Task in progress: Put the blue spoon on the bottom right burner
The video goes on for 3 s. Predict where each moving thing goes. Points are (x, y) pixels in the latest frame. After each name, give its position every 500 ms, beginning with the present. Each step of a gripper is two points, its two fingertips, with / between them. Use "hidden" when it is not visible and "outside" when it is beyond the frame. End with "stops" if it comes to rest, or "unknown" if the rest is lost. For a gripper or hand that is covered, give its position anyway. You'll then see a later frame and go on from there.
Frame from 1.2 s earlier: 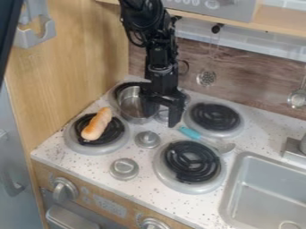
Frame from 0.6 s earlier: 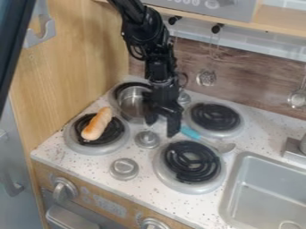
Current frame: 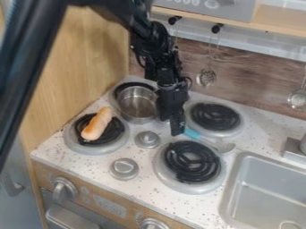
blue-handled spoon: (207, 140) (207, 140) (208, 140) (214, 138) (216, 136) (212, 140) (203, 151)
black robot gripper: (164, 120)/(176, 135) (176, 124)/(183, 139) (182, 126)/(185, 139) (186, 131)/(187, 139) (187, 132)/(187, 139) (184, 131)/(183, 138) (171, 139)/(169, 145)

